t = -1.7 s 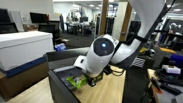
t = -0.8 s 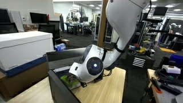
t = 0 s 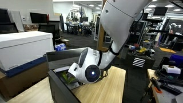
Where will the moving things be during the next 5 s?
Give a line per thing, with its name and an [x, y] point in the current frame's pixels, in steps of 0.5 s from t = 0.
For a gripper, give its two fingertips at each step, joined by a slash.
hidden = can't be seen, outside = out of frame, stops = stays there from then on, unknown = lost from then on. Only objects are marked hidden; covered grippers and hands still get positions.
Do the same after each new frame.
green snack bag: [69, 77] [71, 77] [73, 76] [74, 76] stops
gripper: [77, 74]/[77, 78] [79, 73]/[79, 76] [79, 73]/[80, 80] [79, 71]/[80, 81] [83, 75]/[86, 85] [90, 76]/[96, 86] [94, 76]/[102, 85] [88, 73]/[94, 80] [76, 77]/[79, 85] [72, 84]/[76, 94] [73, 94]/outside

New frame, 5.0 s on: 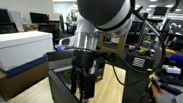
black microwave door with green handle: [65, 97] [65, 97] [65, 97] [67, 96] [74, 94] [78, 88] [78, 82] [76, 78] stops
gripper: [73, 94]/outside outside outside outside outside [75, 84]/[75, 84] [75, 78]/[75, 78] [72, 74]/[72, 74] [73, 72]/[73, 72] [84, 70]/[84, 71] [90, 67]/[90, 67]

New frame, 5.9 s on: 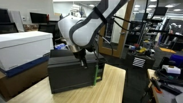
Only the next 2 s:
gripper: [87, 68]/[87, 69] [84, 69]/[84, 69] [89, 68]/[89, 72] [89, 67]/[85, 72] [90, 61]/[84, 65]

